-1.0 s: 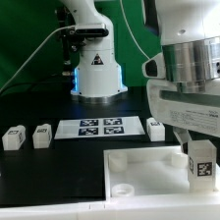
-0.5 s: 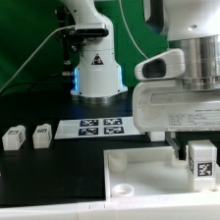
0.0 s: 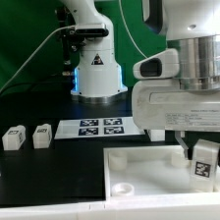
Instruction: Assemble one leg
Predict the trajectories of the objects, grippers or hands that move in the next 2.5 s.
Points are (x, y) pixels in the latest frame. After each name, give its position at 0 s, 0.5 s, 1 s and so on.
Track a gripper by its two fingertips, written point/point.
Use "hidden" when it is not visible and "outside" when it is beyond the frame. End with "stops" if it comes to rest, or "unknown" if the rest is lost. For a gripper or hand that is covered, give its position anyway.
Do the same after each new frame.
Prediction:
gripper: (194, 159)/outside (197, 158)/(213, 164) (207, 158)/(207, 166) (201, 154)/(215, 170) (195, 155)/outside (195, 148)/outside

